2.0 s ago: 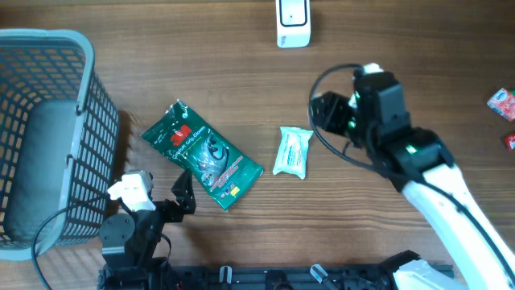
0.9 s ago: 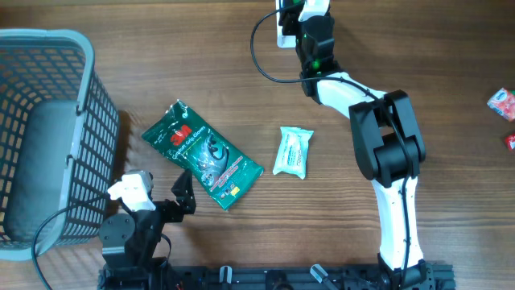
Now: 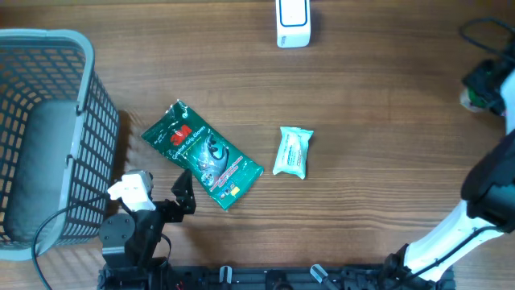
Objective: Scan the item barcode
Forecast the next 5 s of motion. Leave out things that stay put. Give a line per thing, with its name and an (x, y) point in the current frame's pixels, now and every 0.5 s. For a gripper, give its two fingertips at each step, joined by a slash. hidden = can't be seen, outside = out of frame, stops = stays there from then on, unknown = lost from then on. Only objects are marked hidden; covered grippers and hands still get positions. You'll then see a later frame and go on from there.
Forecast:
small jar with green lid: (474, 98) (497, 126) stops
light teal wipes packet: (293, 151) (293, 151) (293, 151) (293, 151) (280, 149) (267, 147) (254, 144) (237, 140) (231, 146) (246, 175) (266, 210)
robot's right gripper: (477, 85)/(496, 104) (505, 105)/outside (445, 31)/(469, 72) (274, 125)/(306, 130) (278, 142)/(304, 142) (289, 154)/(302, 153) (247, 143)/(248, 143) (237, 145)/(237, 144) (226, 140)/(225, 139) (251, 190)/(251, 189) (278, 232)/(276, 229)

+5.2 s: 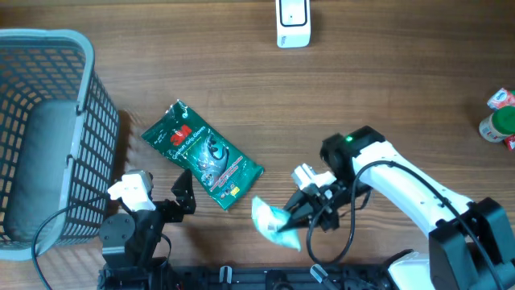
light teal wipes packet: (274, 223) (299, 143) (316, 70) (332, 34) (406, 46) (486, 80) (491, 74) stops
green 3M gloves bag: (203, 155) (203, 155) (203, 155) (203, 155) (203, 155) (203, 155) (203, 155) (203, 155) (203, 155) (211, 155) (287, 120)
robot's right gripper: (277, 227)/(275, 225) (296, 141)/(298, 140) (314, 64)/(316, 64) (300, 25)/(302, 25) (429, 34)/(431, 35) (493, 63)/(512, 77) outside/(500, 17) (242, 89)/(269, 71) (197, 155)/(221, 132) (231, 143)/(231, 142) (295, 106)/(320, 101)

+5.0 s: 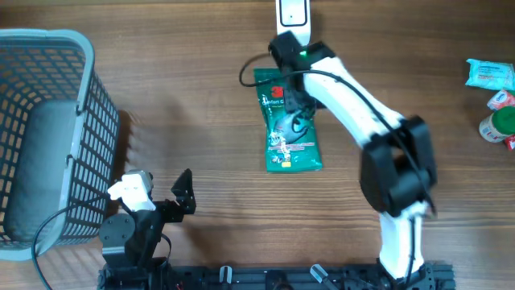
green 3M gloves bag: (287, 120) (288, 119) (287, 121) (282, 131) (250, 145) (265, 139) (291, 140) (303, 140) (294, 140) (269, 141) (249, 138)
robot's right gripper: (295, 106)/(320, 101) (247, 132)/(282, 122) (270, 126)/(294, 121) (270, 141)/(271, 141) (250, 152)/(250, 152) (260, 143)/(261, 143) (288, 140)/(292, 139) (276, 156)/(312, 148) (292, 159)/(293, 158) (267, 156)/(267, 156) (251, 138)/(252, 139)

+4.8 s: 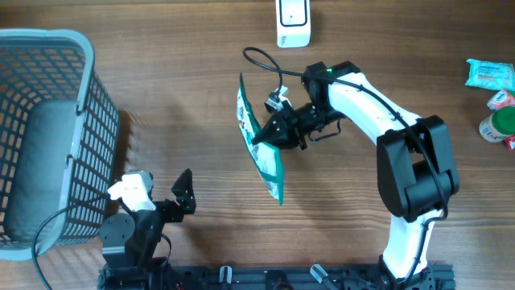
green 3M gloves bag: (261, 140) (232, 135) (213, 133) (218, 127) (233, 115) (257, 114) (266, 119) (265, 101) (280, 82) (329, 61) (332, 13)
robot's right gripper: (254, 144)/(254, 145) (245, 128)/(246, 128) (203, 138)/(203, 138) (214, 125)/(214, 126) (214, 98)/(214, 99) (251, 114)/(251, 115) (259, 119)/(259, 120) (267, 121)/(266, 121) (255, 109)/(255, 109) (330, 76)/(330, 77) (318, 8)/(318, 9)

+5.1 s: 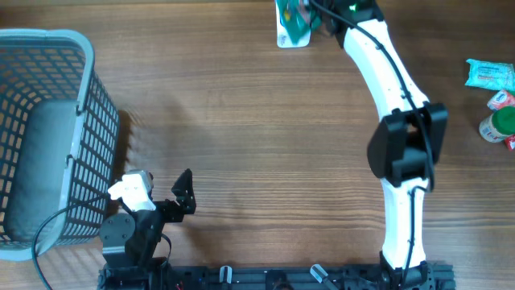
green 3M gloves bag: (326, 0) (355, 9) (421, 29) (454, 63) (451, 66) stops
robot's left gripper: (152, 174)/(189, 171) (152, 174)/(189, 171) (152, 174)/(189, 171) (152, 174)/(189, 171) (152, 174)/(189, 171) (152, 174)/(189, 171) (152, 174)/(189, 171) (152, 174)/(189, 171) (152, 174)/(189, 171) (152, 174)/(189, 171) (148, 154)/(186, 155)
robot's right gripper: outside outside (424, 31)/(425, 31) (449, 51)/(487, 65) (491, 2)/outside (512, 80)/outside (441, 132)/(499, 132) (391, 142)/(437, 135) (388, 143)/(422, 151) stops

